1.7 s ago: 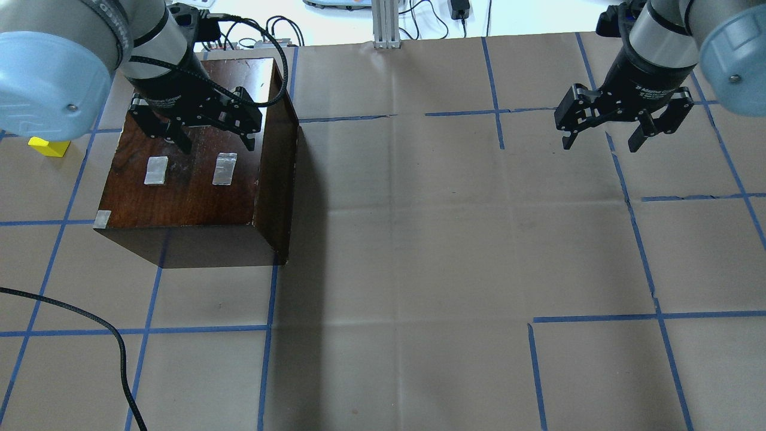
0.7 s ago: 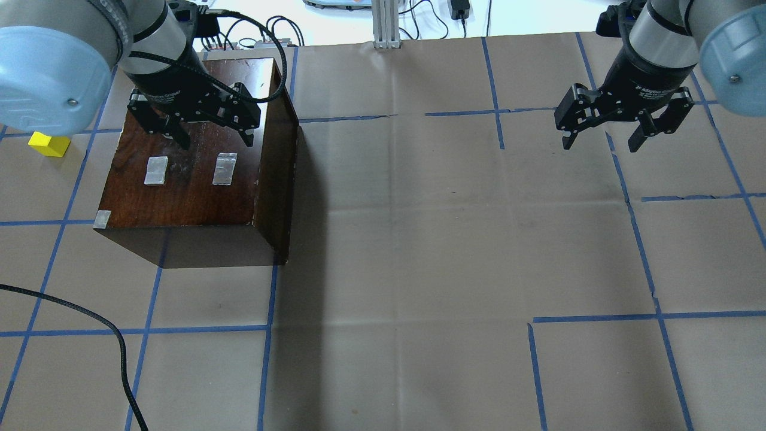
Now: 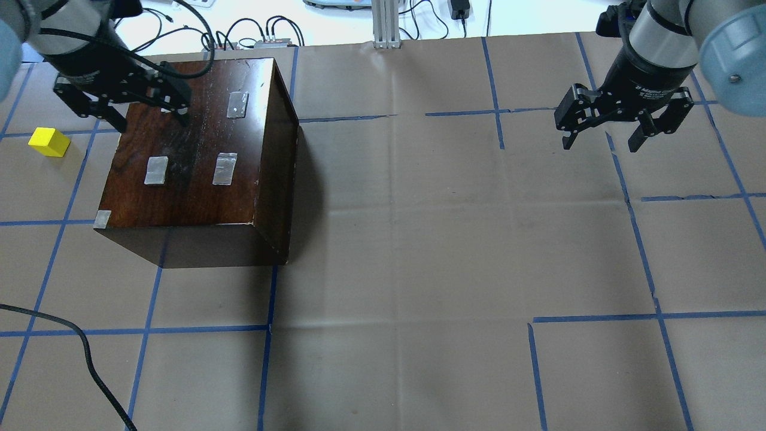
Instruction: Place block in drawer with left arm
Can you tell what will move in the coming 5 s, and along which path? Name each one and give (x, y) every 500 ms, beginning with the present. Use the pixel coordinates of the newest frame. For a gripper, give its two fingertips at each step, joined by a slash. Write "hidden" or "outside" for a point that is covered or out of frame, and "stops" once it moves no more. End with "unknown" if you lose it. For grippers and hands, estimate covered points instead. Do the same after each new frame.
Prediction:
robot's left gripper: (127, 128)/(185, 121) (44, 130)/(101, 124) (13, 142)/(62, 132) (23, 139)/(66, 127) (49, 146)/(86, 135) (70, 154)/(104, 144) (83, 162)/(116, 152) (93, 167)/(124, 157) (96, 168)/(127, 159) (93, 165)/(125, 156) (89, 163)/(121, 154)

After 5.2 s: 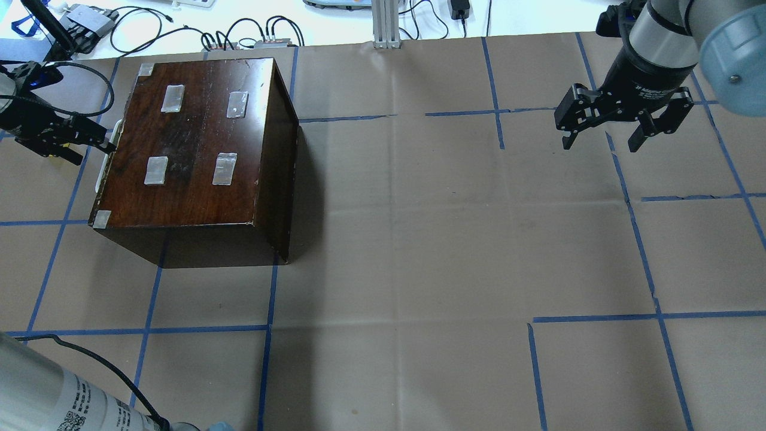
wooden drawer: (160, 159) (156, 160) (147, 160) (135, 162) (122, 164) (113, 164) (106, 165) stops
robot's left gripper: (85, 161)/(118, 153) (78, 161)/(112, 153) (71, 162)/(106, 155) (48, 167)/(85, 161) (37, 168)/(74, 161) (26, 167)/(64, 162) (15, 169)/(54, 163) (8, 169)/(46, 164) outside/(19, 160) outside outside

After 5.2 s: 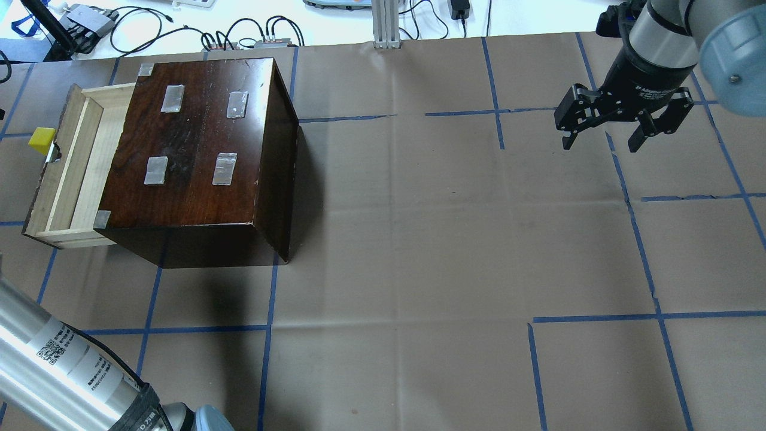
yellow block: (49, 142) (49, 142) (49, 142) (49, 142) (40, 139) hidden hidden hidden (23, 148) (64, 148) (83, 155)
robot's left gripper: outside/(1, 116) (1, 114)/(37, 115) (30, 126)/(63, 127) (34, 138)/(65, 139) (35, 141)/(55, 142) (6, 125)/(28, 126) outside outside (8, 149)/(37, 147) (56, 149)/(83, 147) (74, 156)/(100, 154)

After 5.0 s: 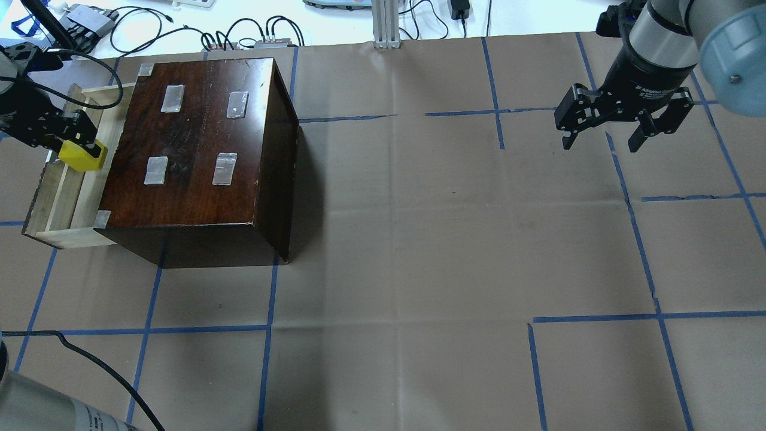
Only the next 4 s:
robot's left gripper: (74, 155)/(99, 153) (77, 152)/(107, 149) (39, 131)/(87, 128) (45, 123)/(101, 115) (102, 123)/(163, 108) (166, 140)/(227, 125) (185, 156)/(246, 143) (189, 154)/(250, 145) (184, 151)/(245, 149)

